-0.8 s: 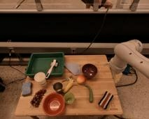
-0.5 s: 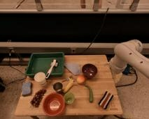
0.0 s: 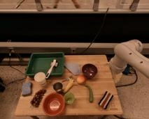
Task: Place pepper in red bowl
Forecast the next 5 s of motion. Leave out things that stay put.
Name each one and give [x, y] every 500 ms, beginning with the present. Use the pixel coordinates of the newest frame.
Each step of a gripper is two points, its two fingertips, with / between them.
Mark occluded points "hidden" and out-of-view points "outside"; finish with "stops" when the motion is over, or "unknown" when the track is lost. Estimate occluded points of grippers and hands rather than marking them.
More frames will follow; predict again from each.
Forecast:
robot's right gripper: [114, 84]/[104, 69] [114, 84]/[104, 69] [114, 84]/[104, 69] [114, 84]/[104, 69] [108, 89]/[95, 76] [103, 87]/[89, 78] [101, 90]/[86, 82] [101, 93]/[86, 87] [100, 95]/[85, 89] [99, 96]/[84, 91] [96, 96]/[87, 93]

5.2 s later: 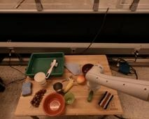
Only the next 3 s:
long green pepper: [91, 93] [90, 93] [88, 93] [82, 96] [76, 100] [66, 103] [58, 105]
robot's right gripper: [94, 95]/[89, 93] [91, 93]/[90, 92] [88, 94]/[87, 93] [88, 94]/[87, 93] [81, 99]/[80, 99] [65, 103]/[64, 103] [57, 105]/[56, 105]

